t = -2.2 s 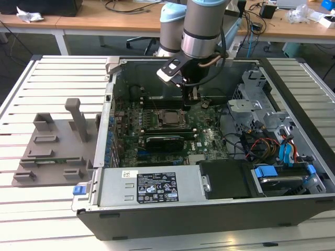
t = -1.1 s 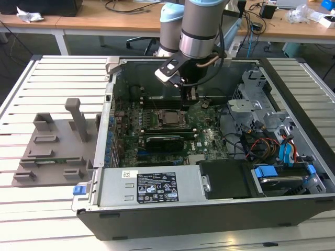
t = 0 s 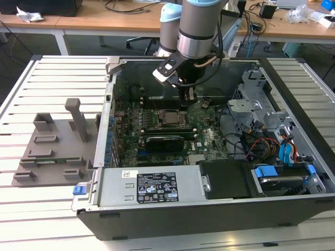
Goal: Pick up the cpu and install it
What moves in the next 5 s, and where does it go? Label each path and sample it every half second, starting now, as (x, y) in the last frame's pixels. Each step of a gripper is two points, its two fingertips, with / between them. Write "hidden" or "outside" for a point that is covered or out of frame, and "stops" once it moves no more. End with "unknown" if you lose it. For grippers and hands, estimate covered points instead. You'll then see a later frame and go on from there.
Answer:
gripper: (182, 111)/(182, 110) (181, 111)/(181, 111) (180, 111)/(180, 111) (179, 111)/(179, 111) (177, 111)/(177, 111) (177, 111)/(176, 111) (174, 112)/(174, 112) (172, 113)/(172, 113) (170, 113)/(170, 113) (168, 113)/(168, 113) (166, 114)/(166, 113)

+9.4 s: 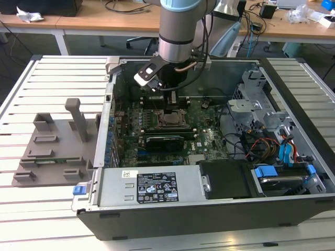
gripper: (168, 113)/(168, 113) (168, 112)/(168, 112) (168, 111)/(168, 111) (168, 109)/(168, 109) (168, 107)/(168, 107) (168, 106)/(168, 106) (168, 105)/(168, 104) (169, 102)/(169, 102) (169, 100)/(169, 100) (169, 98)/(169, 98) (169, 96)/(169, 96)

